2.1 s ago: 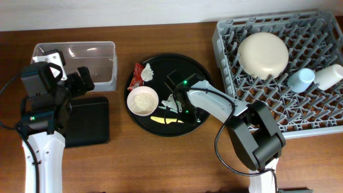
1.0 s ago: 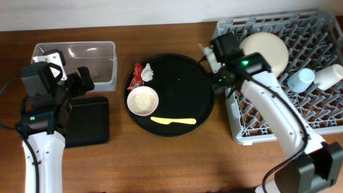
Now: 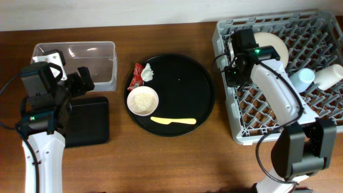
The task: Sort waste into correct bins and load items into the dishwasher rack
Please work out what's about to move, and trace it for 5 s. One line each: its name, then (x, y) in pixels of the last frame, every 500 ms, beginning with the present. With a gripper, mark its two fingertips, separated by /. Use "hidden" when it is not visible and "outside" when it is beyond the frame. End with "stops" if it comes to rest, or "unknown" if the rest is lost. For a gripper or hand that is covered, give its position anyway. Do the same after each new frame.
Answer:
yellow plastic knife: (173, 121) (173, 121) (173, 121) (173, 121) (173, 120) (173, 120) (175, 117) (179, 109) (191, 77) (225, 46) (239, 56)
robot's right gripper: (237, 80)/(238, 79) (234, 83)/(245, 81) (202, 94)/(212, 87) (187, 123)/(194, 111) (185, 129)/(190, 119) (185, 128)/(190, 121) (190, 125)/(191, 123) (195, 119)/(196, 117) (204, 87)/(205, 86) (240, 64)/(242, 64) (243, 79)/(244, 79)

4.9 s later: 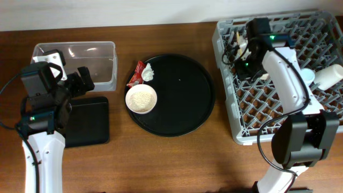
yellow plastic knife: (240, 53) (236, 68) (234, 78) stops
robot's left gripper: (58, 79)/(87, 70) (58, 79)/(87, 70) (58, 79)/(87, 70) (71, 73)/(99, 68) (93, 75)/(118, 71) (117, 92)/(133, 90) (120, 99)/(135, 97) (125, 102)/(132, 101) (127, 98)/(133, 98) (125, 100)/(131, 100) (129, 99)/(129, 99)
robot's right gripper: (245, 76)/(246, 75) (233, 85)/(242, 83) (223, 79)/(234, 76) (169, 85)/(186, 71) (178, 76)/(199, 66) (189, 69)/(213, 64) stops

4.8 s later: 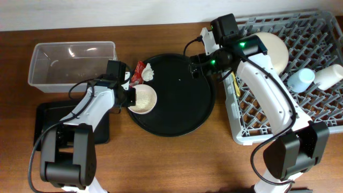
small pink bowl: (141, 99) (141, 99) (142, 98) (131, 100) (101, 109) (75, 115) (58, 117) (52, 114) (49, 110) (52, 110) (59, 110)
white rice grains: (141, 100) (141, 100) (142, 99) (131, 102) (101, 111) (76, 117) (60, 119) (62, 120) (80, 122) (83, 122) (83, 122)
robot's left gripper: (128, 100)/(129, 100) (128, 98)/(128, 98) (128, 95)/(128, 95) (115, 101)/(115, 101) (88, 112)/(88, 112) (53, 121)/(53, 121) (40, 122)/(40, 122) (39, 119)/(39, 119) (40, 103)/(40, 103) (41, 106)/(41, 106) (58, 97)/(58, 97)
robot's right gripper: (189, 70)/(213, 64) (190, 70)/(213, 65) (190, 70)/(213, 65) (190, 70)/(213, 65) (190, 70)/(213, 65) (189, 69)/(213, 63) (191, 68)/(215, 62) (196, 65)/(220, 61) stops

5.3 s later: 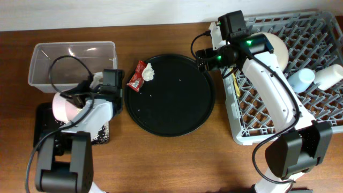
small pink bowl: (67, 108) (68, 105) (79, 90) (104, 75) (130, 65) (154, 83) (173, 98) (164, 97) stops
robot's left gripper: (62, 95)/(62, 95) (63, 93)/(63, 93) (65, 82)/(65, 82) (81, 68)/(81, 68) (124, 64)/(124, 64) (158, 87)/(158, 87) (160, 97)/(160, 97) (151, 94)/(156, 94) (128, 73)/(145, 72) (39, 94)/(64, 77) (24, 105)/(49, 84)
robot's right gripper: (197, 63)/(221, 58) (198, 62)/(222, 57) (199, 62)/(223, 58) (199, 63)/(223, 59) (200, 66)/(224, 62) (234, 62)/(259, 67) (218, 69)/(242, 71) (204, 77)/(228, 75) (187, 91)/(208, 86) (173, 96)/(190, 91) (175, 97)/(186, 96)

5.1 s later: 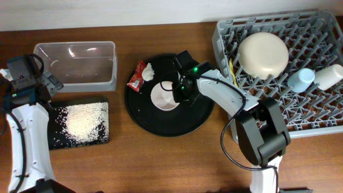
small pink bowl: (166, 96) (166, 96) hidden hidden hidden (285, 33) (311, 35) (328, 36) (329, 36) (328, 38) (327, 41)
robot's right gripper: (176, 98)/(184, 98) (178, 95)/(182, 95) (187, 92)/(187, 92) (225, 42)/(226, 42) (302, 24)/(302, 24) (293, 29)/(293, 28) (321, 23)/(321, 22) (339, 19)/(339, 19) (331, 20)/(331, 20) (326, 24)/(326, 24) (330, 26)/(330, 26)

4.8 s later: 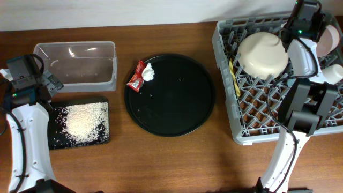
small pink bowl: (326, 41) (329, 42) (321, 41) (314, 42) stops
robot's right gripper: (327, 25)/(327, 25) (328, 26)/(329, 26) (317, 31)/(320, 24) (311, 35)/(316, 19) (299, 23)/(305, 7) (278, 22)/(296, 5) (255, 44)/(279, 33) (238, 39)/(260, 35) (319, 39)/(319, 40) (322, 31)/(322, 32) (315, 44)/(315, 44)

